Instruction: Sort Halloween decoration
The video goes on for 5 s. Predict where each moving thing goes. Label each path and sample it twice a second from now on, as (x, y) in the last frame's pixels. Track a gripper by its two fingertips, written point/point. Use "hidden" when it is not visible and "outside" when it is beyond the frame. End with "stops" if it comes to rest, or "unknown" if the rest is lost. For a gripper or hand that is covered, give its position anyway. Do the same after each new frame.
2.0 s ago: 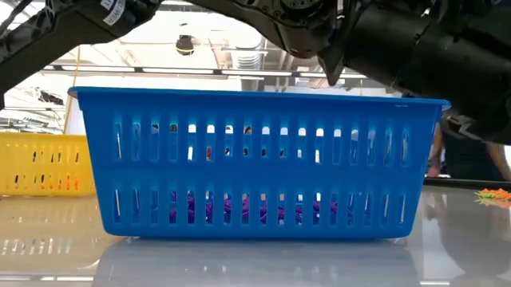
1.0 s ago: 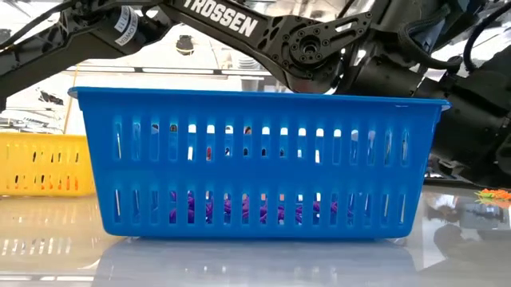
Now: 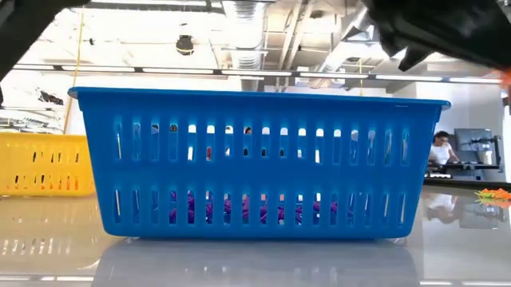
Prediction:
orange toy spider: (507, 78) (250, 60) (128, 77) (65, 125) hidden hidden hidden hidden hidden hidden hidden
robot's left gripper: outside (255, 38)/(255, 38) (136, 70)/(136, 70) (75, 118)/(75, 118) (82, 114)/(76, 111) (221, 113)/(224, 107) (365, 127)/(372, 121) (509, 161)/outside outside outside outside
robot's right gripper: (407, 70)/(402, 75) (407, 69)/(403, 75) (418, 63)/(412, 69) (404, 68)/(400, 74) (404, 68)/(400, 73) (403, 68)/(398, 73) (416, 78)/(410, 82) (438, 91)/(432, 93) (419, 75)/(419, 76) (418, 59)/(418, 61) (418, 59)/(418, 61)

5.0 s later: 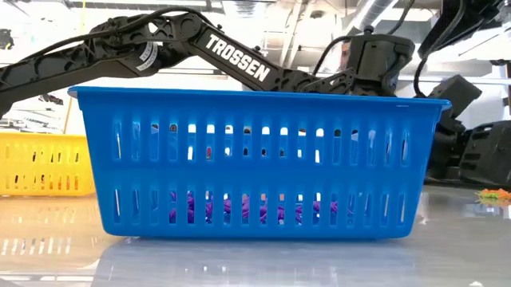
orange toy spider: (497, 194) hidden (497, 194) (489, 192) hidden hidden hidden (198, 69) (96, 116) (76, 124) (71, 119)
robot's left gripper: outside (504, 192)/outside (479, 188)/(499, 190) (479, 191)/(480, 191) outside (423, 148)/(423, 148) (292, 101)/(292, 101) (195, 52)/(195, 52) (85, 102)/(85, 102) (76, 114)/(71, 109) (72, 113)/(64, 105)
robot's right gripper: (418, 59)/(418, 61) (411, 52)/(411, 55) (408, 50)/(409, 53) (408, 50)/(408, 53) (413, 55)/(412, 57) (419, 56)/(418, 59) (419, 57)/(418, 60) (424, 53)/(422, 56) (409, 64)/(410, 66) stops

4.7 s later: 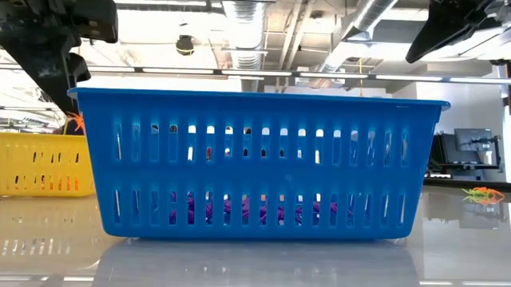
orange toy spider: (77, 122) (67, 117) (68, 106) (70, 113) hidden hidden hidden hidden hidden hidden hidden
robot's left gripper: (75, 113)/(69, 106) (49, 109)/(37, 96) (65, 82)/(45, 62) (61, 110)/(41, 93) (87, 91)/(68, 69) (103, 122)/(93, 110) (86, 139)/(79, 130) outside outside outside outside
robot's right gripper: (406, 64)/(407, 66) (406, 64)/(407, 66) (406, 64)/(407, 66) (406, 64)/(407, 66) (406, 64)/(407, 66) (406, 64)/(407, 66) (406, 64)/(407, 66) (406, 64)/(407, 66) (402, 64)/(403, 66) (389, 67)/(391, 68) (387, 70)/(390, 70)

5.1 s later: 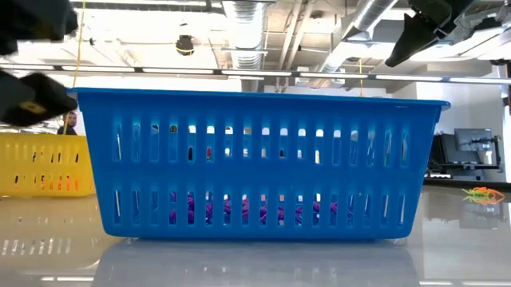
robot's left gripper: outside outside (22, 95)/(22, 95) (19, 151)/(1, 151) (17, 181)/outside (5, 191)/outside outside (61, 122)/(61, 122) (28, 126)/(28, 125) (4, 127)/outside outside
robot's right gripper: (387, 70)/(390, 70) (386, 70)/(389, 70) (386, 69)/(389, 70) (386, 69)/(389, 70) (386, 69)/(389, 70) (386, 69)/(389, 70) (386, 69)/(389, 70) (386, 70)/(389, 70) (386, 69)/(389, 70) (371, 31)/(371, 35) outside/(365, 1)

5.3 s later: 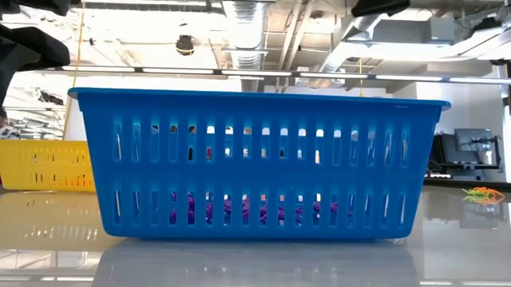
purple toy spider: hidden hidden hidden hidden hidden hidden hidden (71, 45) (195, 12) hidden hidden
robot's left gripper: outside outside outside outside outside outside outside (51, 67)/(51, 67) outside (242, 54)/(232, 38) (275, 52)/(273, 43)
robot's right gripper: (357, 13)/(352, 19) (346, 13)/(341, 17) (347, 14)/(341, 19) (347, 14)/(341, 19) (347, 14)/(341, 19) (347, 14)/(341, 19) (347, 14)/(341, 19) (347, 14)/(341, 19) (362, 24)/(354, 27) outside/(411, 3) (437, 2)/(418, 10)

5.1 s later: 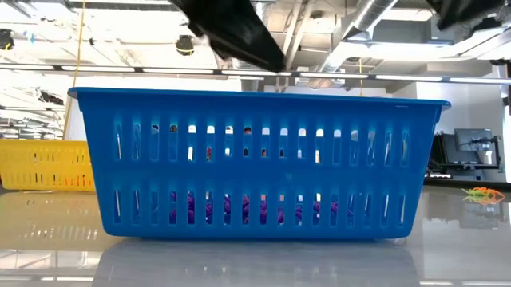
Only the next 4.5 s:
robot's left gripper: (280, 65)/(280, 59) (283, 78)/(282, 76) (212, 37)/(212, 33) (193, 30)/(192, 28) (193, 31)/(191, 29) (193, 31)/(191, 29) (188, 53)/(187, 54) stops
robot's right gripper: (454, 19)/(434, 27) (396, 116)/(396, 113) (364, 139)/(368, 140) (363, 177)/(371, 177) (361, 194)/(370, 194) (365, 196)/(366, 196) (322, 143)/(322, 144) (334, 155)/(339, 157) (342, 196)/(355, 194) (346, 197)/(354, 196)

